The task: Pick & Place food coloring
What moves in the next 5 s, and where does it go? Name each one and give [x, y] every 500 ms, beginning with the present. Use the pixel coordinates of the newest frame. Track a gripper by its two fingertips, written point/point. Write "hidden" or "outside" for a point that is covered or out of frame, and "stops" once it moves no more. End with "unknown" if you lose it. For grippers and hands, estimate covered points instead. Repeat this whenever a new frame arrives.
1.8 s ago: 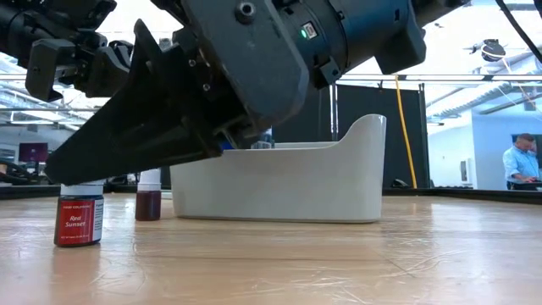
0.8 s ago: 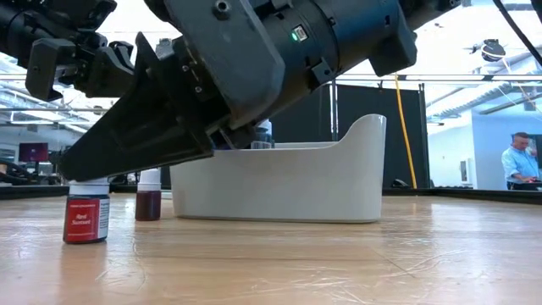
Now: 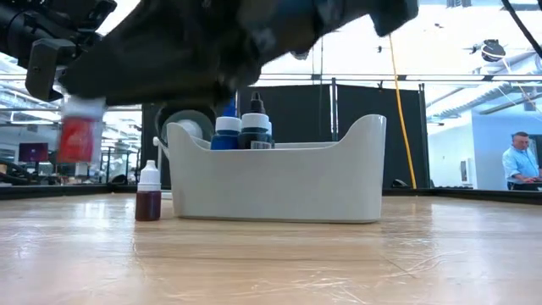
red-label food coloring bottle: [81, 121] [180, 1] hidden hidden [284, 27] [294, 71] [303, 115] [311, 124] [303, 137] [297, 153] hidden
robot's left gripper: [166, 93]/[165, 94] [165, 97]/[163, 98] [163, 101]/[161, 103] stops
robot's right gripper: [65, 116]/[75, 120] outside outside outside [308, 33]/[308, 37] [304, 80]/[305, 83] [300, 109]/[302, 111] [312, 123]/[314, 124] [293, 136]/[295, 137] [295, 152]/[298, 153] [292, 168]/[294, 169]

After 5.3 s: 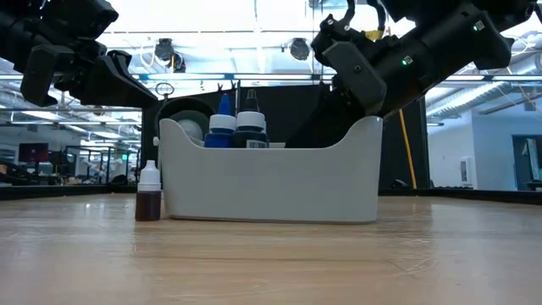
red-label food coloring bottle: hidden hidden [285, 152] [296, 156] hidden hidden hidden hidden hidden hidden hidden
robot's left gripper: [162, 103]/[161, 104] [162, 103]/[161, 104] [162, 103]/[161, 104] [162, 103]/[161, 104] [164, 100]/[162, 101] [163, 100]/[162, 101] [163, 100]/[162, 101] [163, 100]/[161, 101] [164, 100]/[162, 101] [172, 84]/[171, 84] [165, 84]/[162, 83]
robot's right gripper: [293, 169]/[295, 169] [292, 169]/[294, 169] [283, 158]/[286, 159] [292, 149]/[296, 150] [282, 158]/[287, 159] [277, 166]/[281, 166] [275, 171]/[285, 171] [275, 79]/[283, 84] [317, 33]/[317, 33] [369, 62]/[369, 62] [366, 73]/[366, 73]

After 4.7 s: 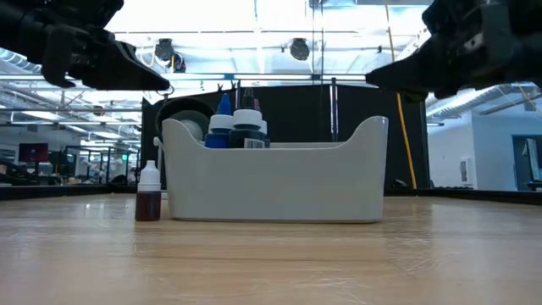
robot's left gripper: [173, 85]/[172, 85] [161, 81]/[159, 80] [154, 99]/[151, 98] [146, 97]/[143, 94] [109, 123]/[104, 121] [139, 107]/[126, 105] [146, 142]/[140, 136] [136, 173]/[130, 177] [147, 174]/[129, 182] [171, 175]/[157, 180] [167, 189]/[151, 196]
robot's right gripper: [367, 78]/[367, 78] [363, 74]/[363, 74] [387, 64]/[387, 64] [398, 65]/[398, 65] [398, 56]/[398, 56] stops

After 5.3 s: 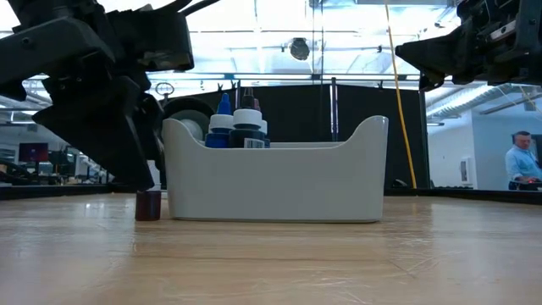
small dark red dropper bottle: [148, 192] [145, 193] [141, 193] [156, 129] [170, 64] [194, 14] [290, 13] [319, 119] hidden hidden hidden
robot's left gripper: [170, 188]/[154, 194] [170, 188]/[155, 194] [155, 194]/[148, 196] [113, 126]/[103, 124] [134, 31]/[124, 26] [200, 16]/[196, 8] [291, 12]/[289, 4] [327, 108]/[328, 106] [322, 147]/[322, 148] [320, 168]/[321, 170] [318, 176]/[318, 178]

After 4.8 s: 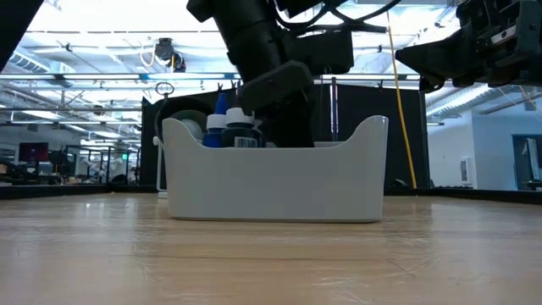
robot's left gripper: [319, 175]/[320, 178] [317, 176]/[318, 180] [315, 104]/[312, 102] outside outside outside [100, 20]/[98, 19] [73, 64]/[70, 63] [35, 62]/[32, 61] [91, 69]/[87, 68] [149, 45]/[137, 39]

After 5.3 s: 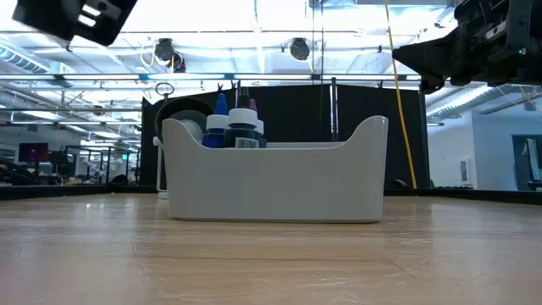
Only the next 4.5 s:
small dark blue dropper bottle: hidden hidden hidden hidden hidden hidden hidden hidden [343, 98] [320, 137]
robot's left gripper: [105, 25]/outside [59, 131]/outside [43, 183]/outside [64, 212]/outside [49, 213]/outside outside outside outside [347, 100]/[347, 97] [327, 138]/[327, 138]

